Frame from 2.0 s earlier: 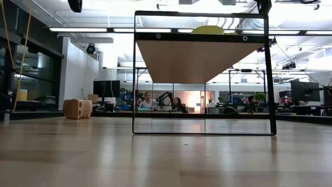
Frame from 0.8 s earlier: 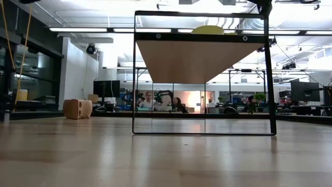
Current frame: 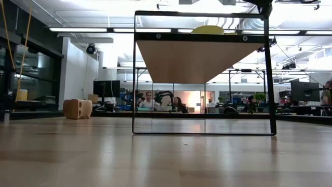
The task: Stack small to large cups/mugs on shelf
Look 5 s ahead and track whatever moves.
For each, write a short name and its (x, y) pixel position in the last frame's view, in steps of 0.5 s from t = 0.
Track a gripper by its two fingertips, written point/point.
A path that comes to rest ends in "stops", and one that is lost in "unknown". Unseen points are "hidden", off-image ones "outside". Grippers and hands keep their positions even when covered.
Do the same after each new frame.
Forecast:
small clear cup: hidden hidden hidden hidden hidden hidden hidden hidden (146, 15) (156, 26) (154, 31)
robot's left gripper: outside outside outside outside outside outside outside outside (139, 13)/(139, 13) (150, 32)/(150, 32) (148, 35)/(149, 35)

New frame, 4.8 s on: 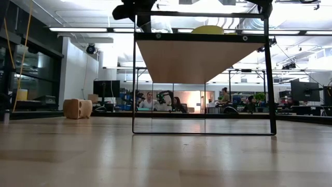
small clear cup: (155, 30) (153, 32) (153, 32) (154, 33) (154, 33) (158, 33) (166, 33) stops
robot's left gripper: (148, 35)/(148, 35) (147, 36)/(150, 35) (158, 38)/(162, 35) (156, 18)/(160, 14) (124, 28)/(124, 28) (138, 39)/(138, 39) (150, 44)/(150, 44) (140, 26)/(140, 26) outside outside outside

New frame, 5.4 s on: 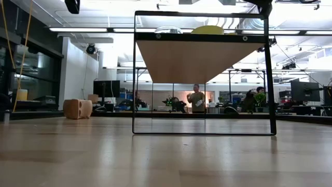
wooden mug with cord: (78, 109) (78, 109) (78, 109) (78, 109) (79, 108) (81, 104) (83, 100) (103, 50) (111, 1) hidden hidden
robot's left gripper: outside outside (98, 37)/(104, 30) (92, 81)/(101, 80) (84, 101)/(94, 102) (88, 110)/(96, 111) (90, 107)/(91, 107) (115, 44)/(116, 43) outside outside outside

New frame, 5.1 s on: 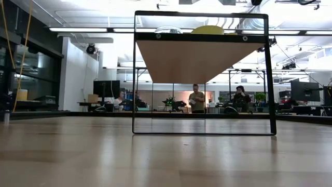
wooden mug with cord: hidden hidden (142, 8) (151, 22) (154, 22) (160, 25) stops
robot's left gripper: outside outside outside (159, 15)/(158, 14) (161, 16)/(158, 13) (165, 17)/(160, 10) outside outside outside outside outside

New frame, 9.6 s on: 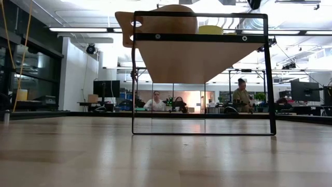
large clear glass mug: hidden (230, 1) (230, 12) (230, 18) (229, 19) (228, 19) stops
robot's right gripper: outside outside (240, 13)/(240, 13) (238, 20)/(238, 20) (235, 22)/(237, 24) (219, 21)/(222, 25) (224, 8)/(224, 13) (260, 12)/(259, 14) outside outside outside

